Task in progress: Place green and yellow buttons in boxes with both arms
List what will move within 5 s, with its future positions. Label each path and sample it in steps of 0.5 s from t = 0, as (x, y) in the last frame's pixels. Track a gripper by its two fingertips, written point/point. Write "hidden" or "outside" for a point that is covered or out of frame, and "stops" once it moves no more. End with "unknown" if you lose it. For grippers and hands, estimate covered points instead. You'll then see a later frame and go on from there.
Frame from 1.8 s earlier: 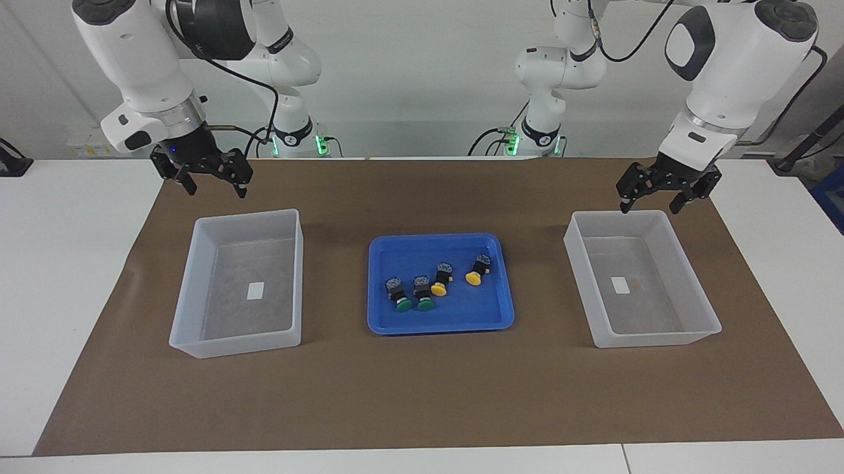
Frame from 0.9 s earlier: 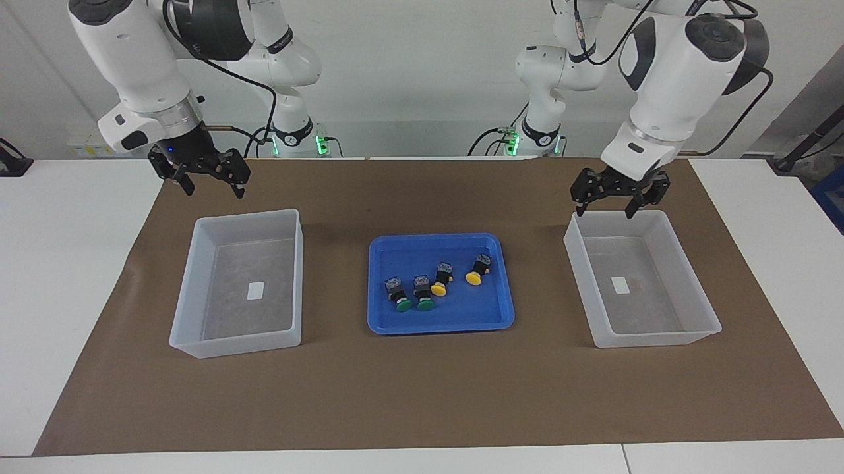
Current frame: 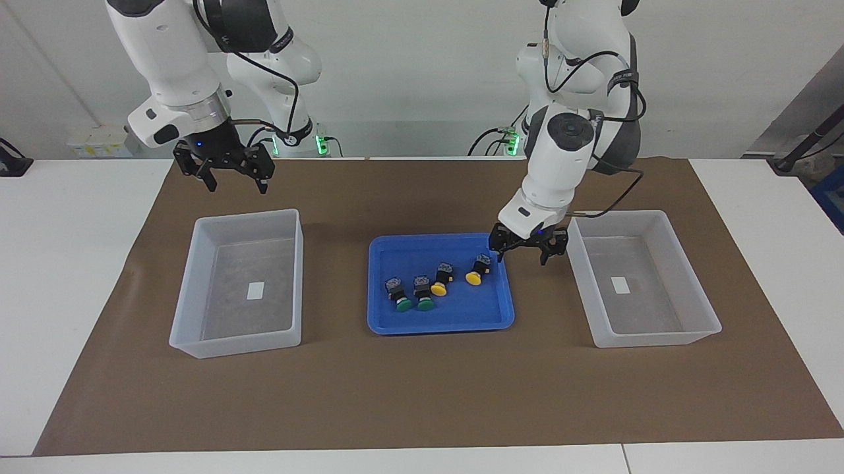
yellow push button: (477, 270) (477, 270) (477, 270) (477, 270) (477, 270) (474, 269) (475, 270) (524, 273) (593, 276) (627, 279) (617, 287)
robot's left gripper: (501, 260)/(541, 263) (474, 267)/(512, 272) (461, 269)/(497, 275) (461, 268)/(495, 275) (460, 267)/(487, 273) (466, 268)/(482, 272) (468, 269)/(484, 273) (499, 272)/(517, 275) (580, 273)/(599, 272) (620, 276)/(637, 273) (606, 287)/(622, 284)
robot's right gripper: (215, 188)/(262, 190) (210, 178)/(258, 180) (208, 178)/(256, 181) (211, 180)/(258, 182) (213, 183)/(260, 185) (229, 191)/(276, 191) (258, 202)/(305, 199) (304, 228)/(348, 216) (348, 258)/(387, 242) (371, 279)/(405, 261) (371, 289)/(405, 272)

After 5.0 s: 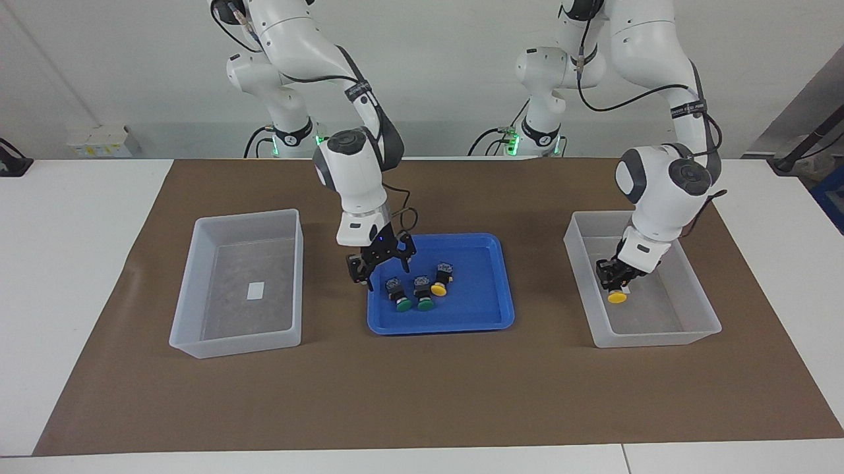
yellow push button: (442, 279) (442, 279) (442, 279) (442, 279) (442, 279) (442, 279) (442, 279) (442, 279) (441, 279) (442, 281) (462, 286)
green push button: (398, 294) (398, 294) (398, 294) (398, 292) (343, 279) (263, 269) (247, 284) (244, 301) (243, 309) stops
robot's left gripper: (606, 288)/(622, 285) (607, 292)/(627, 288) (606, 289)/(641, 283) (607, 275)/(645, 271) (533, 282)/(570, 279) (460, 281)/(495, 279) (436, 275)/(469, 277) (426, 272)/(458, 276) (429, 273)/(449, 276) (433, 275)/(449, 277) (454, 280)/(470, 281)
robot's right gripper: (372, 289)/(405, 273) (386, 297)/(408, 285) (384, 296)/(405, 285) (389, 291)/(404, 285) (334, 273)/(352, 270) (258, 262)/(276, 260) (240, 278)/(257, 276) (240, 302)/(257, 300) (221, 300)/(258, 297) (219, 285)/(262, 280) (263, 272)/(306, 268)

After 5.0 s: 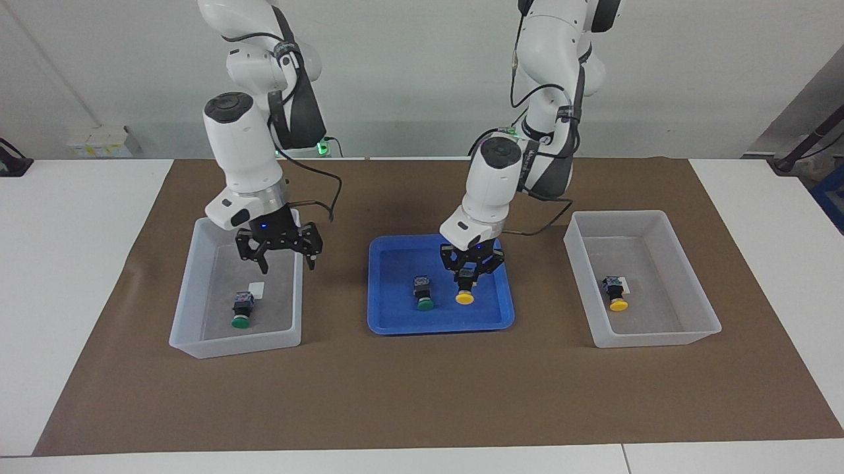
yellow push button: (466, 287) (569, 288) (649, 282) (668, 279) (654, 284) (646, 288) stops
green push button: (423, 292) (423, 292) (423, 292) (423, 292) (423, 292) (423, 292) (423, 292) (423, 292) (423, 293) (421, 294) (359, 284)
robot's left gripper: (459, 280)/(475, 281) (554, 279)/(571, 278) (638, 272)/(655, 270) (656, 271)/(672, 269) (644, 278)/(658, 276) (634, 283)/(659, 280) (639, 277)/(668, 275) (607, 250)/(640, 250) (590, 235)/(629, 237) (600, 230)/(645, 231) (599, 228)/(642, 228)
robot's right gripper: (270, 270)/(312, 267) (333, 271)/(373, 264) (366, 276)/(405, 266) (383, 277)/(421, 266) (390, 277)/(427, 266) (392, 280)/(429, 269) (402, 280)/(438, 268) (402, 293)/(437, 281) (412, 293)/(433, 287) (413, 294)/(428, 290) (347, 279)/(365, 277)

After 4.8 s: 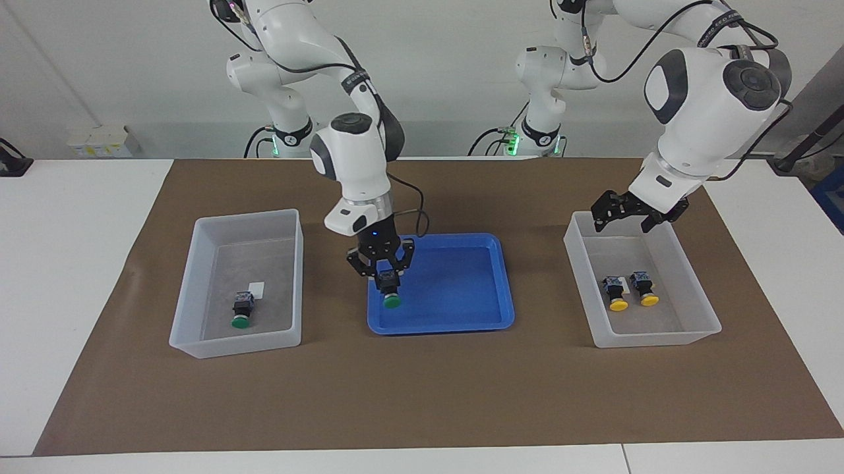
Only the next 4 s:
green push button: (389, 290) (301, 274) (285, 288) (270, 303) (261, 309) stops
robot's left gripper: (600, 228)/(644, 229) (600, 227)/(642, 227) (600, 227)/(642, 227) (600, 227)/(642, 227) (600, 227)/(642, 227) (601, 230)/(644, 230) (611, 238)/(655, 238) stops
robot's right gripper: (378, 287)/(395, 284) (292, 269)/(311, 268) (253, 277)/(271, 275) (261, 300)/(278, 299) (251, 306)/(269, 305) (237, 299)/(278, 297) (225, 249)/(269, 248) (222, 202)/(268, 200) (207, 175)/(256, 175)

